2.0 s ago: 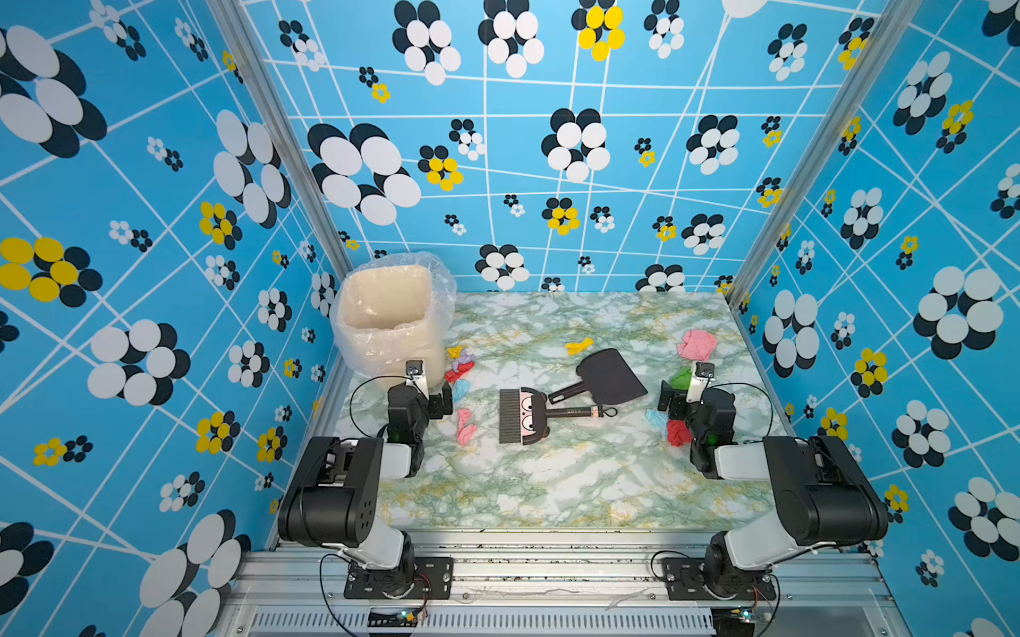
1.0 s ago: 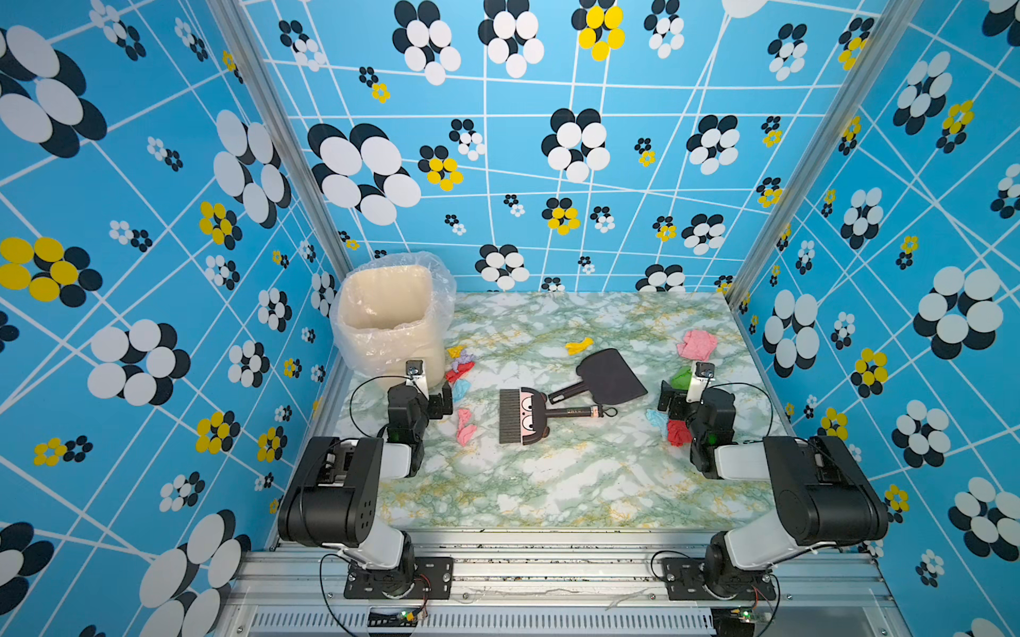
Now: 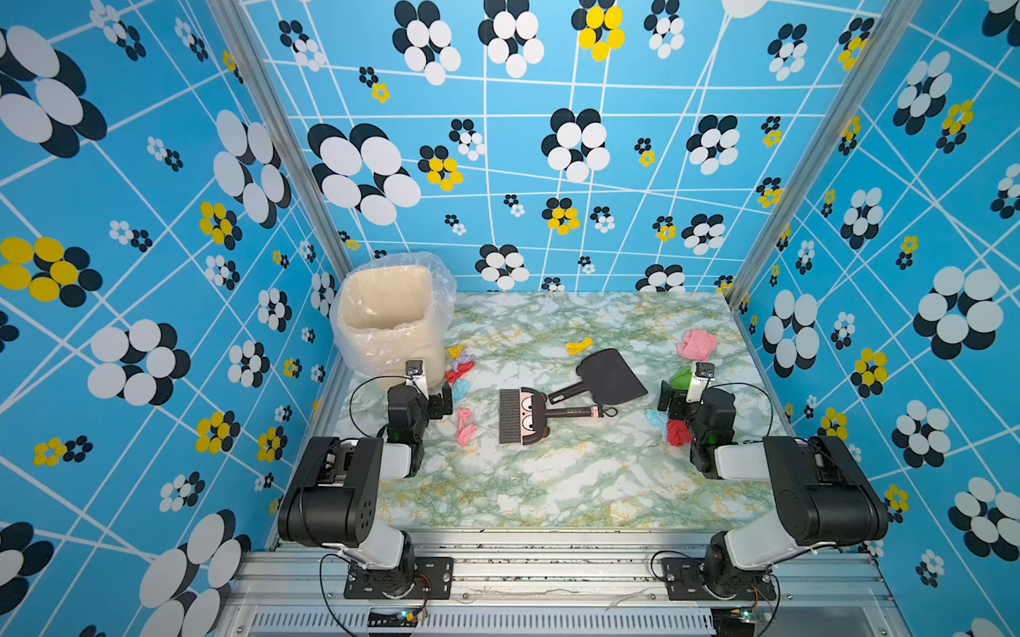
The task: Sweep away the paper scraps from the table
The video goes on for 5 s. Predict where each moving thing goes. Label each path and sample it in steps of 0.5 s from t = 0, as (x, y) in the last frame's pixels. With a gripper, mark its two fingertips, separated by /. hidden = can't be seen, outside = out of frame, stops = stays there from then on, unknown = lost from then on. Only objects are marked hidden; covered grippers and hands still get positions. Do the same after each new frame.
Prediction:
left gripper: (445, 387)/(448, 393) (443, 385)/(453, 387) (438, 384)/(467, 385) (481, 400)/(509, 411) (534, 410)/(554, 430) (558, 406)/(570, 431) (560, 406)/(569, 432) (561, 403)/(570, 426) stops
right gripper: (661, 384)/(666, 381) (661, 382)/(669, 381) (661, 365)/(685, 361) (649, 356)/(675, 352) (639, 374)/(664, 366) (639, 380)/(663, 370) stops

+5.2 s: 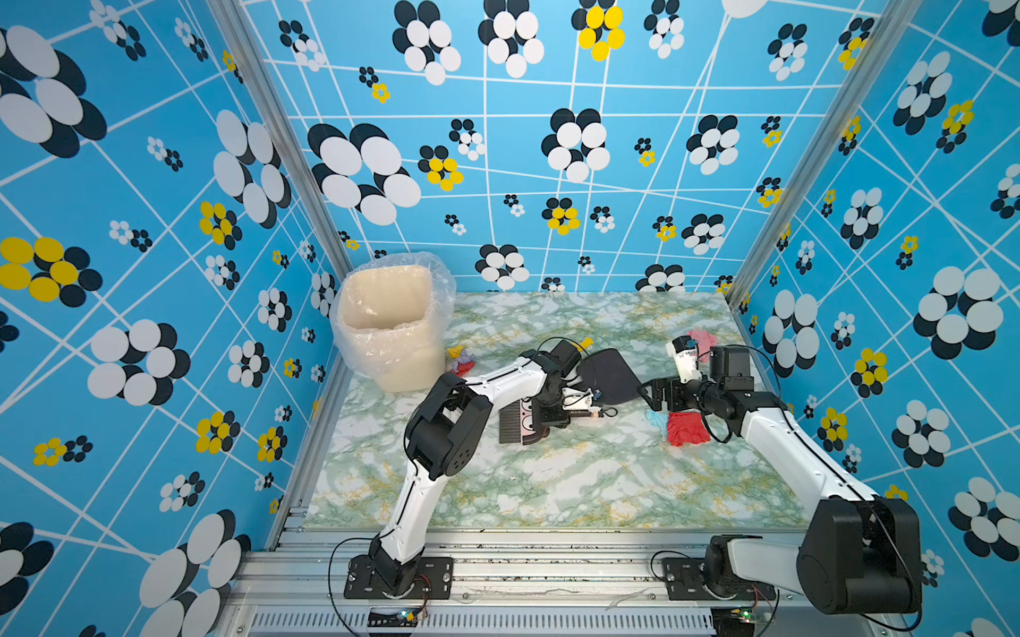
black hand brush: (543, 414) (543, 416) (543, 418) (545, 421) (548, 424) (548, 425) (552, 423) (557, 421) (561, 419) stops
left gripper: (561, 406)/(569, 422) (562, 409)/(568, 422) (562, 413)/(566, 422) (564, 416)/(567, 424) (566, 419)/(569, 427) (566, 420)/(569, 428) (569, 417)/(572, 425) (572, 414)/(576, 422) (575, 411)/(580, 419) stops
right gripper: (637, 387)/(661, 377) (637, 388)/(661, 378) (636, 388)/(660, 379) (636, 389)/(660, 380) (637, 390)/(661, 381) (637, 392)/(661, 382) (629, 401)/(652, 387) (621, 409)/(641, 392) (612, 417)/(631, 397) stops

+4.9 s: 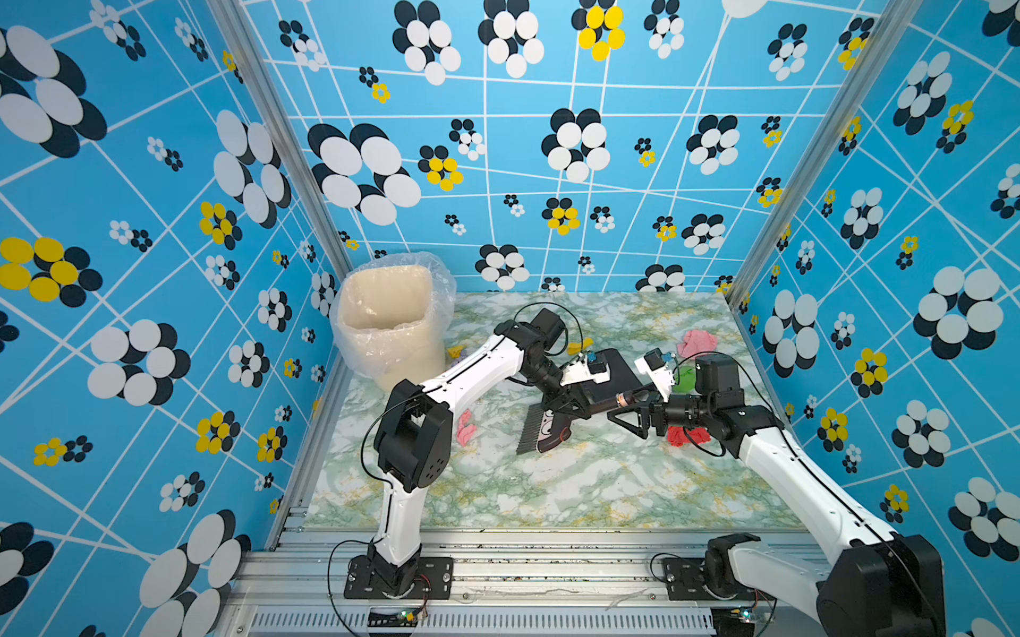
black hand brush: (569, 419) (569, 419) (571, 418) (572, 417) (572, 416) (572, 416) (573, 415) (578, 414) (595, 399) (623, 371) (649, 358)
left gripper: (582, 409)/(586, 417) (584, 409)/(589, 417) (585, 408)/(590, 416) (586, 406)/(591, 414) (586, 405)/(591, 413) (586, 405)/(591, 413) (590, 401)/(589, 414) (587, 385)/(583, 406) (567, 371)/(572, 390) (544, 368)/(557, 382) (553, 371)/(568, 384)
right gripper: (607, 416)/(628, 393) (607, 414)/(626, 391) (605, 413)/(626, 389) (604, 409)/(622, 388) (606, 406)/(618, 391) (607, 404)/(613, 394) (607, 403)/(612, 395) (609, 402)/(614, 394) (620, 393)/(626, 385) (650, 374)/(656, 367) (673, 362)/(679, 356)

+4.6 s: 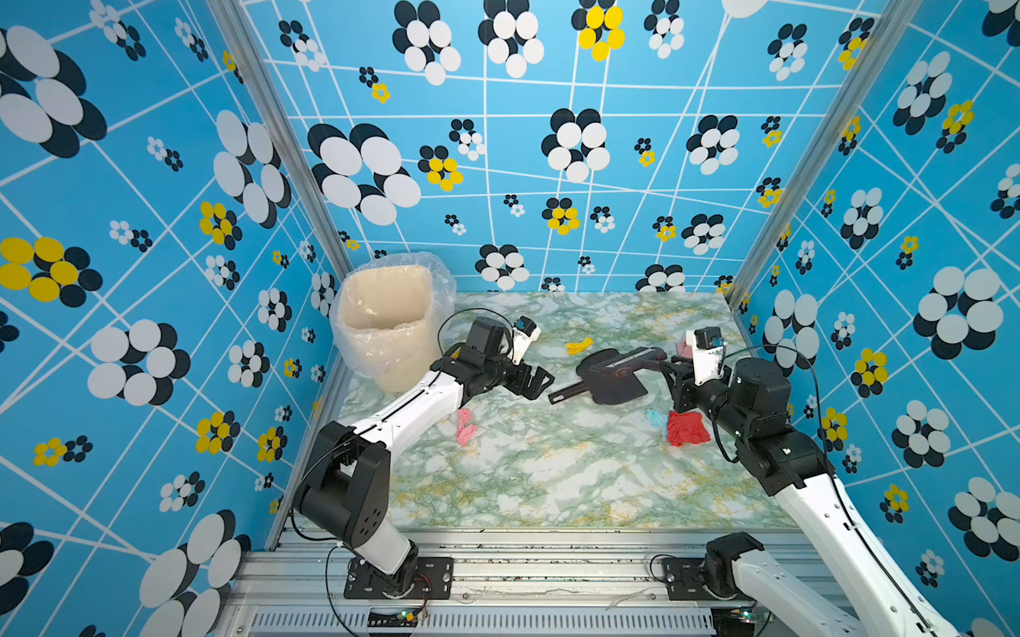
black hand brush: (631, 363) (656, 356) (673, 353) (676, 352) (677, 350) stops
left gripper: (539, 368)/(553, 381) (558, 372)/(574, 385) (570, 379)/(586, 392) (568, 384)/(583, 399) stops
right gripper: (660, 368)/(666, 361) (677, 360)/(684, 354) (688, 355)/(695, 350) (692, 352)/(699, 348) (695, 350)/(701, 346) stops

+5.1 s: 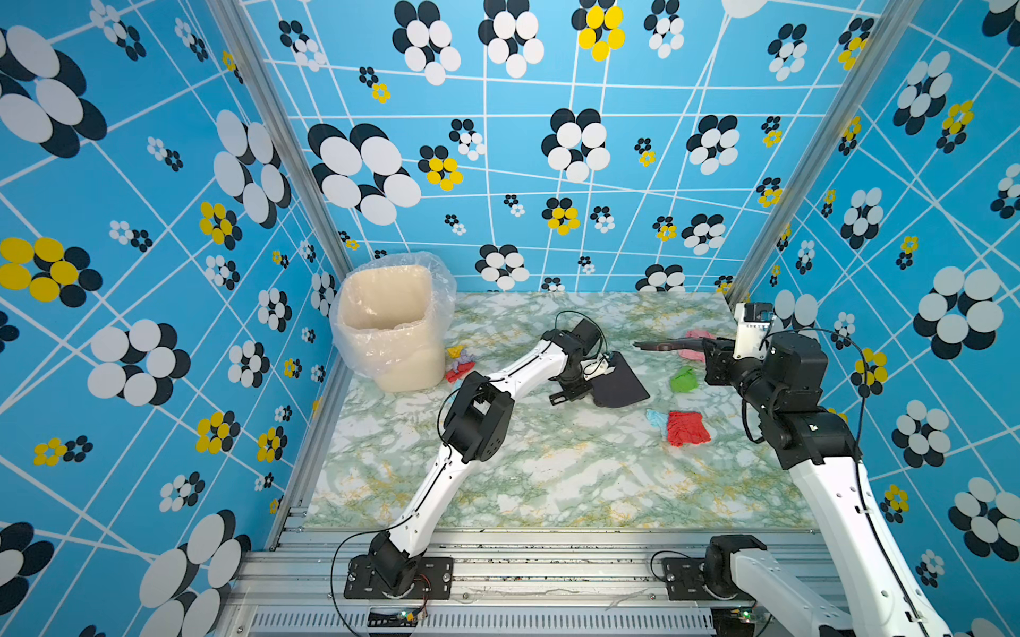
black hand brush: (682, 346) (682, 347) (666, 325) (627, 319) (585, 325) (543, 340) (500, 362) (477, 383) (483, 395) (533, 371) (554, 353)
black dustpan: (607, 381) (606, 381) (587, 397) (573, 421) (557, 434) (540, 447) (531, 454) stops
small pink paper scrap: hidden hidden (465, 427) hidden hidden (465, 427) (465, 427) (465, 427) (468, 429) (514, 402) (531, 393)
light blue paper scrap: hidden hidden hidden (461, 390) (461, 390) (461, 390) (461, 390) hidden (462, 390) (516, 367) (534, 360)
left gripper: (571, 389)/(577, 397) (571, 392)/(577, 400) (551, 412)/(558, 418) (534, 441)/(542, 447) (515, 462)/(525, 467) (499, 480)/(508, 485) (491, 493)/(500, 498) (484, 502)/(493, 507) stops
right gripper: (703, 347)/(709, 342) (703, 349)/(709, 344) (692, 326)/(699, 320) (657, 319)/(663, 313) (614, 324)/(621, 316) (565, 335)/(571, 327) (521, 352)/(526, 344) (495, 369)/(500, 361) (499, 379)/(504, 371) (546, 361)/(552, 354) (568, 347)/(574, 340)

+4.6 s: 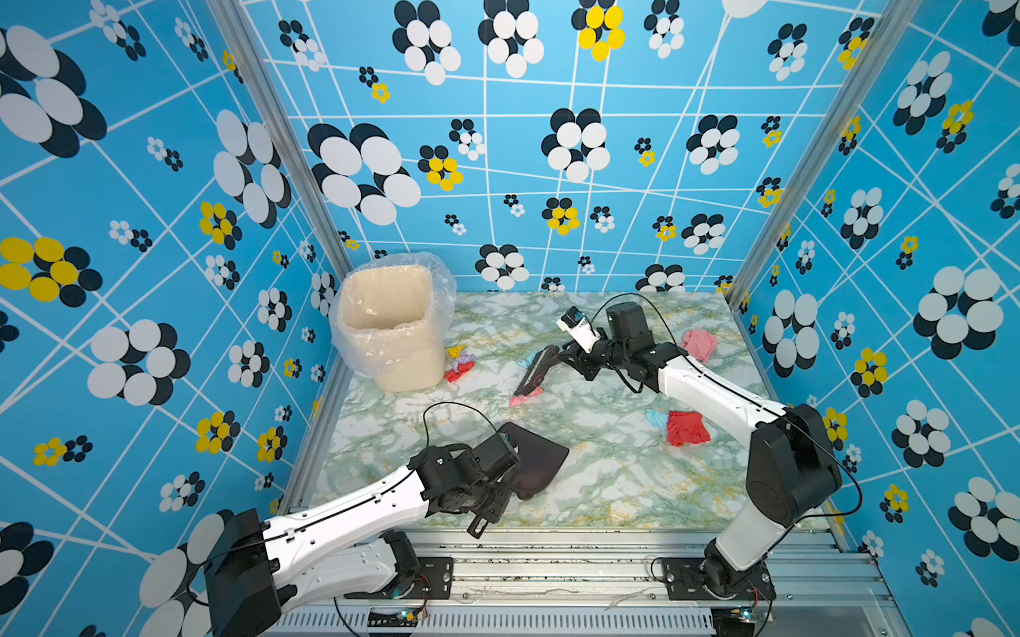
black hand brush: (545, 365) (556, 350) (567, 336) (561, 338) (553, 339) (550, 354) (558, 368) (584, 349) (592, 371) stops
light blue paper scrap: (529, 361) (536, 360) (542, 359) (543, 358) (543, 358) (545, 362) (555, 387) (556, 390) (554, 395) stops
left gripper: (483, 506)/(492, 511) (490, 501)/(500, 506) (497, 496)/(507, 501) (496, 493)/(505, 498) (496, 490)/(505, 494) (498, 485)/(508, 490) (500, 484)/(510, 489) stops
right gripper: (558, 357)/(564, 349) (570, 345)/(576, 338) (582, 334)/(589, 327) (573, 335)/(579, 328) (563, 336)/(569, 329) (560, 348)/(566, 342) (569, 361)/(575, 355) (597, 345)/(603, 339) (602, 368)/(609, 362) (606, 374)/(612, 368) (610, 374)/(616, 368)

